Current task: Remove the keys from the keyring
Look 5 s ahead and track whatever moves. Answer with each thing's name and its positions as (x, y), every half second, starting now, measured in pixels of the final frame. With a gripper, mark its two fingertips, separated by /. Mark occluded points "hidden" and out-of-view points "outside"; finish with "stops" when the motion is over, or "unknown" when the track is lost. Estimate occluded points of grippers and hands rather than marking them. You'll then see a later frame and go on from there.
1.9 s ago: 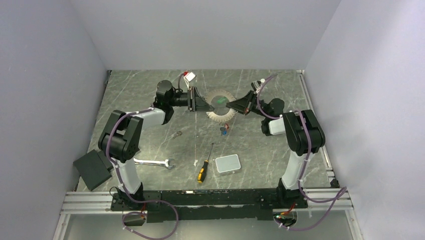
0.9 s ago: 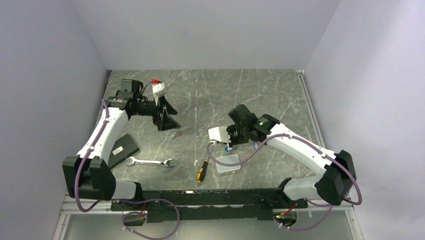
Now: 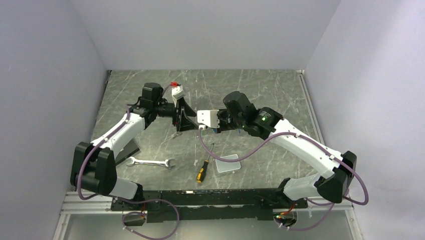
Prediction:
large metal keyring with tagged keys: (216, 121) (214, 118) (213, 117) (212, 116) (215, 117) (213, 120) (211, 127) (209, 128) (208, 137) (205, 141) (205, 142)
robot's left gripper: (196, 116)/(198, 127) (203, 121)/(203, 127) (205, 119)/(204, 125) (205, 119)/(205, 122) (204, 122)/(204, 122) (198, 117)/(198, 117) (198, 123)/(198, 123) (201, 127)/(201, 127) (204, 132)/(204, 132) stops
robot's right gripper: (219, 119)/(219, 117) (218, 114)/(218, 112) (218, 112)/(218, 110) (218, 112)/(218, 110) (220, 111)/(221, 109) (219, 119)/(220, 117) (217, 124)/(218, 123) (215, 122)/(215, 120) (220, 130)/(223, 122) (215, 128)/(217, 123) (208, 133)/(210, 128)

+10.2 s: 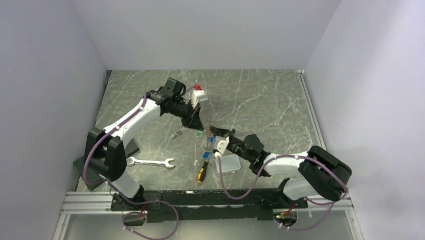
large metal keyring with tagged keys: (209, 138) (209, 140) (210, 140) (209, 140) (208, 140) (207, 141) (207, 141) (206, 141) (204, 137) (203, 132) (199, 129)
robot's left gripper: (203, 129)/(203, 129) (203, 131)/(203, 131) (205, 132)/(205, 132) (204, 132)/(204, 132) (203, 133)/(203, 133) (202, 135)/(202, 135) (203, 137)/(203, 137) (204, 138)/(204, 138) (205, 130)/(205, 130) (201, 123)/(201, 123) (194, 118)/(194, 118)
robot's right gripper: (210, 127)/(210, 127) (210, 131)/(210, 131) (210, 132)/(211, 132) (210, 133)/(210, 133) (209, 134)/(209, 133) (208, 133)/(208, 133) (208, 133)/(208, 133) (207, 130)/(207, 130) (207, 125)/(208, 123) (212, 128)/(216, 115) (220, 132)/(223, 119)

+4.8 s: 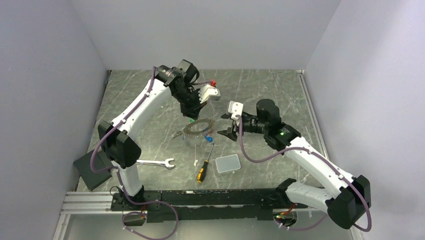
large metal keyring with tagged keys: (199, 127) (198, 132) (204, 138) (209, 140) (210, 139) stops
robot's left gripper: (197, 119)/(197, 119) (192, 115)/(192, 115) (200, 125)/(200, 125) (210, 122)/(210, 122) (213, 123)/(213, 123) (207, 124)/(207, 124) (205, 127)/(205, 127) (206, 132)/(206, 132) (207, 130)/(207, 130) stops
robot's right gripper: (218, 131)/(221, 117) (220, 131)/(223, 119) (216, 130)/(218, 120) (214, 133)/(214, 123) (214, 130)/(214, 128) (213, 128)/(213, 128) (213, 129)/(213, 129) (214, 129)/(214, 129) (214, 128)/(214, 128) stops

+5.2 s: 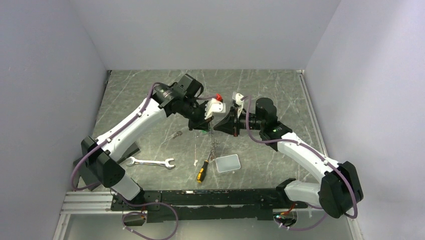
large metal keyring with tagged keys: (212, 141) (212, 138) (218, 124) (218, 136) (224, 136) (224, 136) (223, 132) (220, 121) (219, 124) (217, 126) (213, 127)
robot's left gripper: (210, 130)/(210, 130) (208, 129)/(208, 129) (210, 115)/(210, 115) (214, 123)/(214, 123) (215, 127)/(215, 127) (217, 129)/(217, 129) (219, 123)/(219, 123) (215, 115)/(215, 115) (212, 116)/(212, 116) (210, 119)/(210, 119) (209, 114)/(209, 114)
robot's right gripper: (214, 127)/(214, 127) (215, 124)/(215, 124) (219, 113)/(219, 113) (223, 127)/(223, 127) (223, 132)/(223, 131) (224, 130)/(224, 130) (225, 126)/(226, 126) (223, 112)/(223, 112) (220, 113)/(220, 113) (219, 114)/(219, 114) (220, 114)/(222, 111)

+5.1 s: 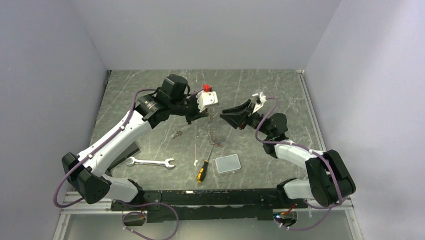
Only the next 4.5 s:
large metal keyring with tagged keys: (212, 127) (208, 133) (205, 130) (209, 130) (209, 130) (211, 131) stops
robot's right gripper: (220, 115)/(222, 111) (217, 121)/(220, 111) (212, 122)/(215, 114) (216, 122)/(219, 114) (216, 123)/(220, 115) (216, 124)/(219, 116) (216, 122)/(219, 115) (219, 121)/(222, 114) (214, 125)/(217, 117) (215, 121)/(218, 116)

